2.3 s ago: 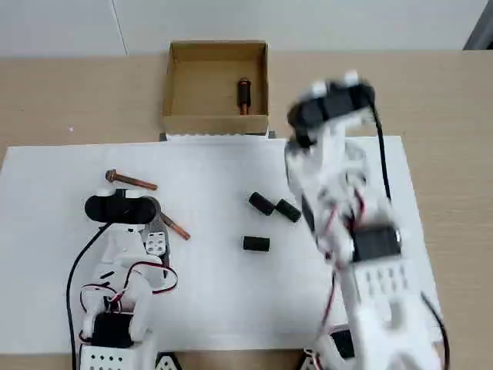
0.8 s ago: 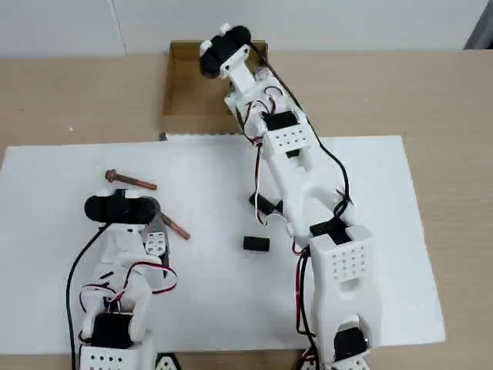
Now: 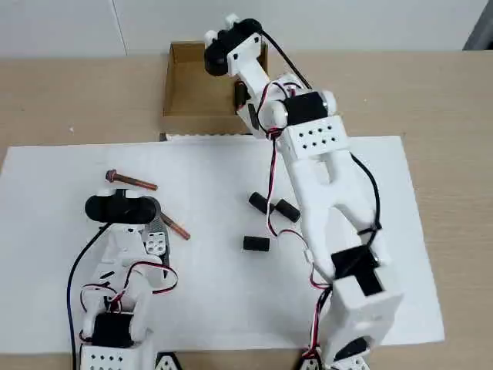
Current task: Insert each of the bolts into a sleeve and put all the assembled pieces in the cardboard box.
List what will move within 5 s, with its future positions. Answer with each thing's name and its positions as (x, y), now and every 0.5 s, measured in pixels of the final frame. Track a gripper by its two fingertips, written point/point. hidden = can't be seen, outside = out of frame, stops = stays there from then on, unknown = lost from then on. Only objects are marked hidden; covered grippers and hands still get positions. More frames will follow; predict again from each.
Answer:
black sleeve: (288, 210) (288, 210) (288, 210) (288, 210) hidden hidden hidden (331, 187) (369, 222) (367, 226) (365, 230)
left gripper: (145, 198)/(152, 198) (145, 198)/(152, 198) (145, 198)/(152, 198) (145, 198)/(152, 198) (145, 198)/(152, 198) (145, 198)/(152, 198) (145, 198)/(152, 198) (143, 197)/(149, 197) (108, 190)/(116, 190) (110, 185)/(119, 181) (112, 180)/(123, 171)
right gripper: (251, 119)/(268, 109) (267, 168)/(283, 156) (277, 205)/(292, 191) (280, 214)/(293, 198) (283, 216)/(293, 203) (285, 211)/(294, 200) (295, 199)/(307, 190) (324, 190)/(339, 184) (361, 225)/(377, 221) (360, 229)/(375, 225) (358, 233)/(373, 230)

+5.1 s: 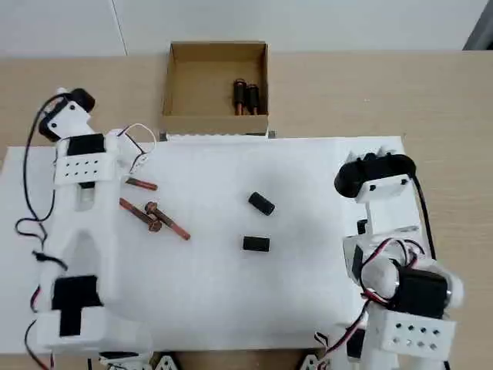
black sleeve: (365, 230) (365, 230) (365, 230) (367, 229) (368, 228) (371, 232) (371, 232) (350, 218) hidden hidden hidden
copper bolt: (131, 180) (131, 180) (132, 179) (137, 173) (141, 166) (152, 162) (155, 178) (154, 195) (158, 204) (163, 205) (170, 187)
left gripper: (112, 179)/(123, 170) (111, 184)/(123, 170) (111, 185)/(124, 170) (119, 176)/(131, 163) (127, 166)/(137, 157) (141, 159)/(151, 153) (148, 172)/(159, 167) (147, 187)/(160, 183) (148, 195)/(162, 192) (150, 197)/(164, 192) (152, 178)/(167, 171)
right gripper: (357, 234)/(373, 230) (357, 234)/(373, 230) (358, 233)/(373, 230) (359, 232)/(374, 229) (360, 232)/(375, 229) (363, 235)/(379, 232) (363, 233)/(380, 230) (341, 217)/(358, 214) (296, 215)/(312, 209) (249, 226)/(263, 216) (226, 230)/(238, 219)

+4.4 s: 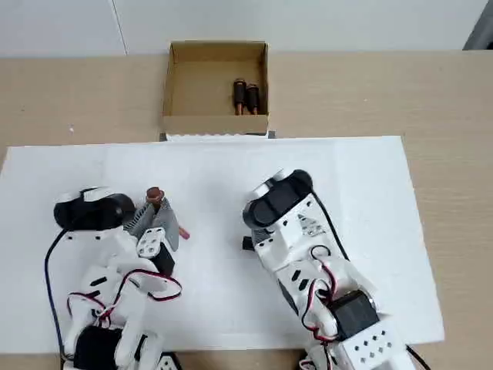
black sleeve: hidden hidden (220, 218) (217, 220) hidden hidden (220, 222) (244, 210) (284, 190) (275, 126) hidden
copper bolt: (163, 210) (166, 187) (183, 188) (195, 196) (214, 214) (225, 227) (227, 230) (249, 216) (287, 193) (276, 131) hidden
left gripper: (150, 202)/(164, 197) (149, 177)/(164, 171) (165, 179)/(181, 173) (176, 184)/(192, 177) (196, 204)/(213, 200) (206, 215)/(221, 214) (186, 206)/(210, 205) (162, 202)/(184, 202) (139, 205)/(149, 205) (137, 216)/(145, 218) (138, 220)/(146, 222)
right gripper: (254, 225)/(268, 215) (229, 230)/(241, 220) (215, 226)/(227, 214) (213, 227)/(225, 216) (213, 227)/(226, 216) (214, 228)/(226, 216) (214, 228)/(226, 217) (236, 214)/(250, 205) (274, 191)/(291, 186) (266, 131)/(283, 125) (243, 94)/(257, 86)

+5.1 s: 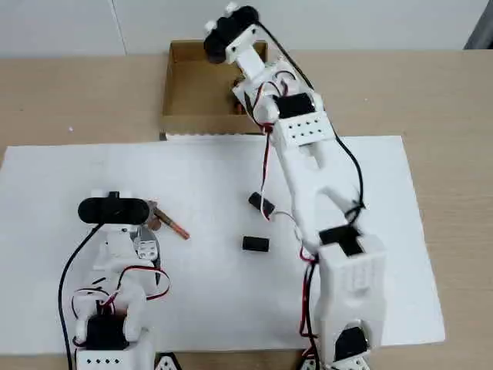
black sleeve: hidden hidden (208, 89) (194, 90) (176, 91) stops
copper bolt: hidden hidden (209, 95) (194, 96) (176, 97) stops
left gripper: (138, 220)/(146, 222) (138, 220)/(146, 222) (138, 220)/(146, 222) (138, 220)/(146, 222) (138, 220)/(146, 222) (138, 220)/(146, 222) (138, 220)/(146, 222) (138, 220)/(146, 222) (138, 220)/(146, 222) (138, 220)/(146, 222) (126, 217)/(134, 218)
right gripper: (238, 89)/(252, 80) (226, 95)/(238, 86) (223, 99)/(240, 84) (228, 111)/(247, 97) (235, 126)/(253, 115) (247, 172)/(265, 160) (250, 202)/(267, 188) (252, 210)/(266, 196) (257, 211)/(266, 200) (270, 200)/(280, 191) (304, 218)/(317, 212)

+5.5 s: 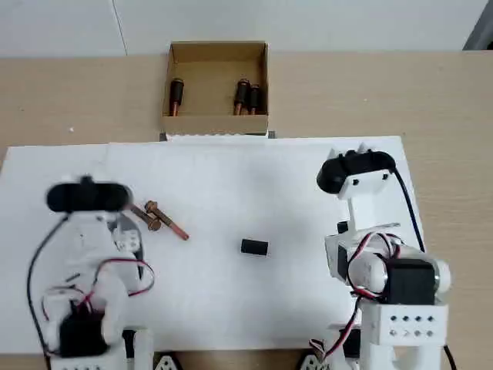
black sleeve: (346, 233) (344, 231) (343, 224) (344, 214) (343, 214) (343, 214) (343, 214) (343, 213) (346, 212) (344, 214) hidden
copper bolt: (167, 220) (167, 220) (167, 220) (167, 220) (167, 220) (167, 220) (171, 211) (184, 185) (178, 179) (169, 194) (169, 203)
left gripper: (114, 214)/(122, 214) (123, 210)/(132, 207) (138, 214)/(146, 208) (146, 216)/(156, 210) (148, 215)/(172, 201) (154, 221)/(173, 211) (162, 209)/(172, 202) (174, 178)/(184, 172) (169, 164)/(181, 160) (160, 185)/(176, 181) (157, 192)/(173, 186)
right gripper: (338, 236)/(354, 232) (337, 234)/(352, 230) (335, 227)/(351, 224) (335, 217)/(351, 215) (334, 217)/(351, 215) (334, 217)/(351, 215) (334, 217)/(351, 215) (335, 217)/(352, 215) (337, 216)/(354, 213) (325, 219)/(342, 215) (273, 221)/(288, 213)

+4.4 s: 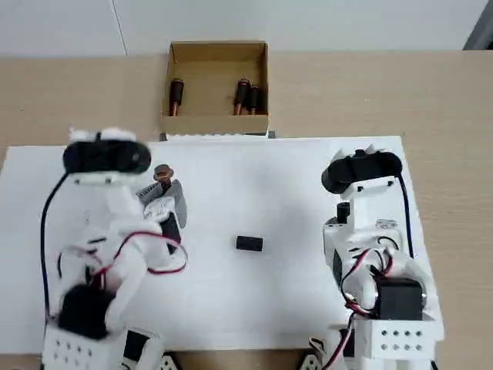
black sleeve: (344, 214) hidden (248, 220) (243, 221) (237, 223) (234, 223) (233, 223) (232, 224) (240, 225) (260, 218) hidden
copper bolt: (169, 192) (169, 201) (183, 198) (197, 200) (210, 204) (222, 212) (231, 223) (238, 231) (247, 233) (266, 227) hidden
left gripper: (161, 183)/(176, 180) (158, 191)/(173, 185) (168, 189)/(185, 183) (181, 191)/(199, 186) (192, 195)/(212, 189) (203, 202)/(222, 200) (213, 213)/(229, 217) (214, 218)/(232, 225) (189, 208)/(212, 212) (141, 206)/(151, 207) (135, 223)/(143, 225)
right gripper: (336, 218)/(353, 216) (283, 221)/(299, 213) (247, 226)/(262, 215) (237, 228)/(251, 216) (231, 229)/(244, 216) (229, 230)/(241, 217) (228, 230)/(241, 217) (227, 231)/(240, 217) (233, 230)/(246, 217) (257, 223)/(271, 212) (280, 214)/(296, 206)

